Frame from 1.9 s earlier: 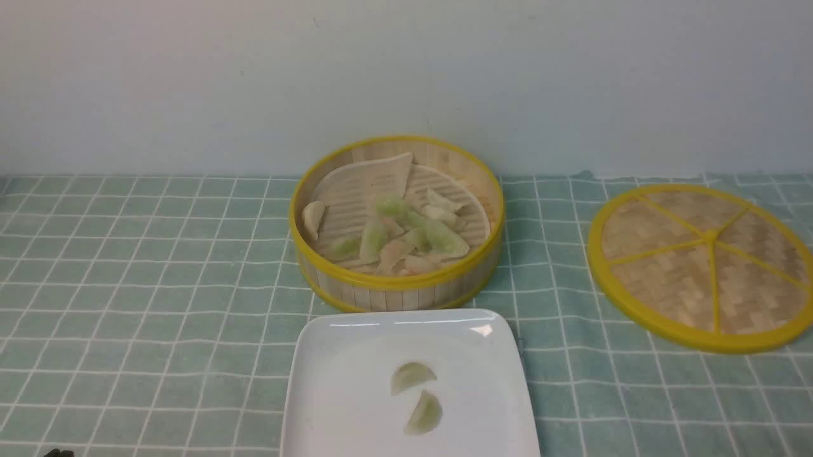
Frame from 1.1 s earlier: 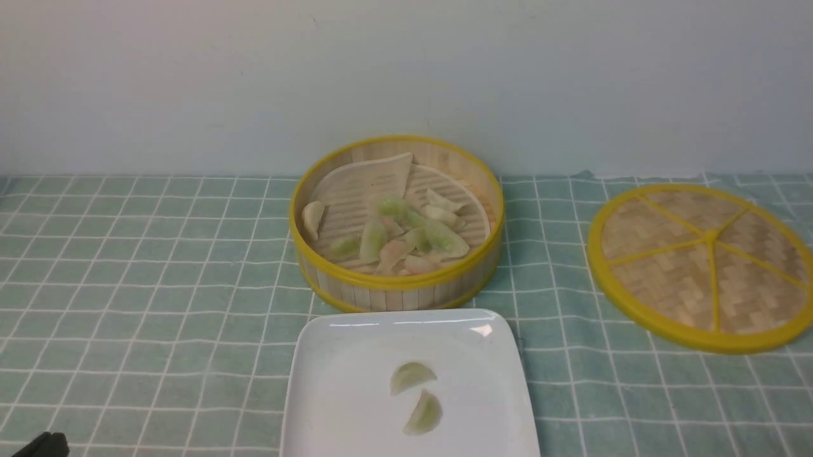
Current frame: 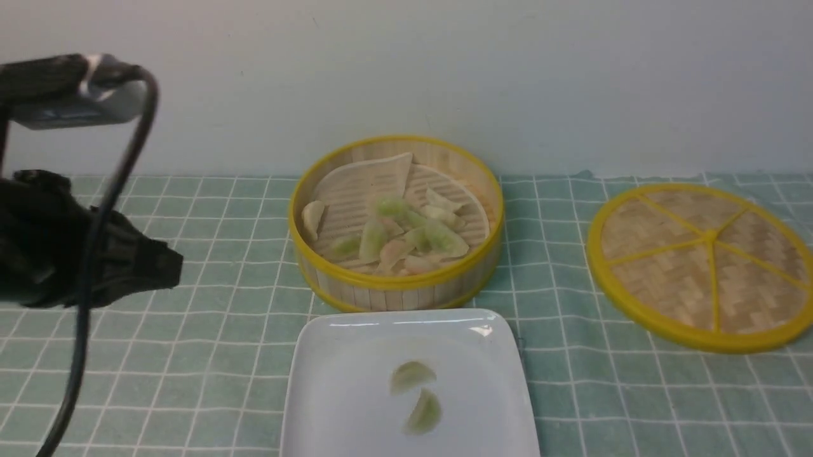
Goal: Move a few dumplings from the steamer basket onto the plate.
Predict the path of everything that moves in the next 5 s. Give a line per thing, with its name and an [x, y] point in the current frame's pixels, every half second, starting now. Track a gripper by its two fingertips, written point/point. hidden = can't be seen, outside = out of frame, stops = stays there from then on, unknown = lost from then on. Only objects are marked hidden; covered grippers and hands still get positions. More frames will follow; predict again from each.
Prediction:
pale green dumpling: [372, 239] [372, 239] hidden hidden hidden hidden [338, 176] [333, 320] [350, 425] [363, 430] [363, 430]
robot's left gripper: [173, 271]/[173, 271] [258, 221]/[258, 221] [333, 221]/[355, 232] [331, 236]/[358, 253] [344, 243]/[346, 245] [336, 237]/[365, 259] [344, 215]/[355, 223] [306, 313]/[320, 320] [341, 411]/[370, 431] [276, 355]/[276, 355] [194, 442]/[194, 442]
robot's right gripper: outside [803, 383]/[803, 383] [783, 383]/[783, 383] [781, 383]/[781, 383] [780, 383]/[781, 383] [780, 383]/[781, 383] [780, 380]/[780, 380] [780, 380]/[780, 380] [758, 372]/[758, 372] [588, 250]/[590, 249] [428, 224]/[454, 206]

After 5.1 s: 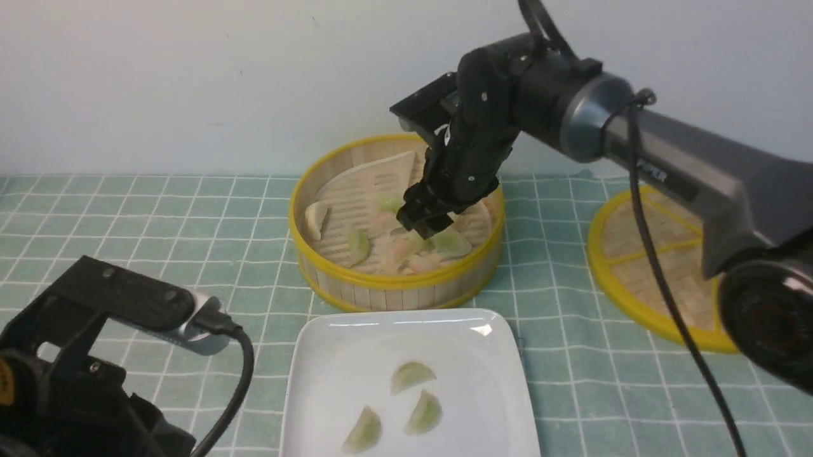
pale green dumpling: [448, 239] hidden hidden hidden [488, 382] stops
robot's left gripper: [182, 453]/[182, 453] outside outside outside [124, 451]/[124, 451] [155, 396]/[155, 396] [180, 355]/[180, 355] [112, 351]/[112, 351] [100, 351]/[100, 351] [52, 441]/[52, 441] outside
robot's right gripper: [423, 229]/[451, 208] [441, 254]/[460, 242] [415, 196]/[435, 187] [465, 413]/[484, 399] [453, 338]/[489, 316] [788, 198]/[789, 198] outside stops

